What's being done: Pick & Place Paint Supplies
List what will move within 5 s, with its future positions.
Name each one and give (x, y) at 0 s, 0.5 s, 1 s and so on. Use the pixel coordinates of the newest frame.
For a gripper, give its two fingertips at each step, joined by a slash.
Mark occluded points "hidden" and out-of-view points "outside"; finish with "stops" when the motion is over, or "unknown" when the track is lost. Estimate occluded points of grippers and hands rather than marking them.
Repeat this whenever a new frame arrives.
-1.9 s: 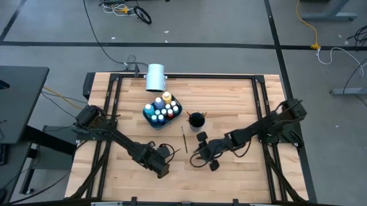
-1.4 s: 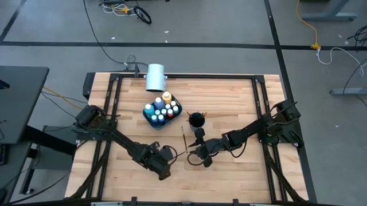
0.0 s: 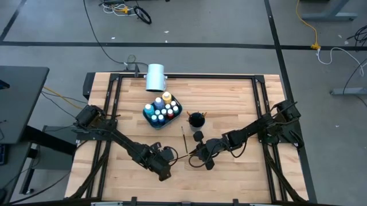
thin dark paintbrush: (179, 158) (190, 155) (204, 138) (206, 124) (203, 121) (199, 118) (196, 116) stops
robot's left gripper: (169, 161)/(169, 162) (171, 156)/(172, 159) (172, 154)/(173, 157) (173, 154)/(174, 156) (173, 153)/(174, 156) (175, 154)/(176, 157) (176, 155)/(176, 157) (180, 149)/(181, 151) (183, 139)/(185, 140) stops
robot's right gripper: (190, 155)/(190, 154) (200, 153)/(200, 152) (215, 137)/(215, 137) (221, 121)/(221, 121) (217, 119)/(217, 119) (211, 116)/(210, 115) (207, 118)/(205, 116) (205, 137)/(204, 133) (200, 151)/(199, 148) (188, 152)/(188, 149) (186, 149)/(186, 146)

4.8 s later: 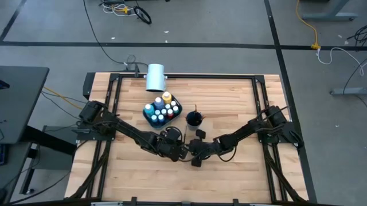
thin dark paintbrush: (196, 115) (196, 115) (196, 115) (195, 115) (195, 115) (199, 117) (205, 121) stops
paintbrush with silver ferrule: (185, 139) (185, 139) (185, 139) (185, 138) (185, 137) (188, 137) (187, 140) (185, 144) (190, 149) (196, 154) (196, 154)
grey brush cup: (194, 121) (194, 121) (194, 121) (194, 121) (194, 121) (199, 121) (208, 123) stops
robot's left gripper: (182, 141)/(184, 143) (182, 141)/(184, 142) (184, 145)/(186, 147) (183, 144)/(184, 145) (185, 142)/(186, 143) (183, 139)/(186, 143) (179, 145)/(179, 145) (175, 149)/(175, 150) (181, 155)/(181, 155) (193, 155)/(193, 156) (193, 154)/(194, 155)
robot's right gripper: (186, 149)/(187, 146) (185, 150)/(184, 147) (197, 150)/(196, 146) (210, 146)/(209, 142) (211, 151)/(210, 148) (212, 151)/(210, 147) (212, 151)/(210, 147) (211, 154)/(209, 150) stops

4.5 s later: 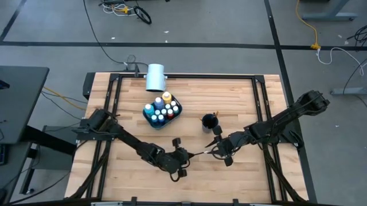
paintbrush with silver ferrule: (196, 154) (196, 154) (196, 154) (198, 154) (208, 149) (220, 124) (214, 120) stops
robot's left gripper: (193, 155)/(193, 156) (193, 154)/(194, 155) (195, 154)/(195, 155) (195, 154)/(195, 155) (195, 153)/(196, 156) (192, 145)/(193, 149) (180, 133)/(181, 137) (166, 115)/(168, 120) (146, 115)/(145, 120) (146, 103)/(146, 107) (140, 104)/(141, 108)
robot's right gripper: (208, 153)/(206, 148) (209, 155)/(206, 150) (207, 153)/(206, 151) (207, 153)/(206, 151) (213, 149)/(212, 148) (224, 125)/(224, 124) (222, 121)/(221, 118) (215, 119)/(214, 113) (224, 117)/(224, 112) (231, 113)/(231, 108) (234, 115)/(234, 110)

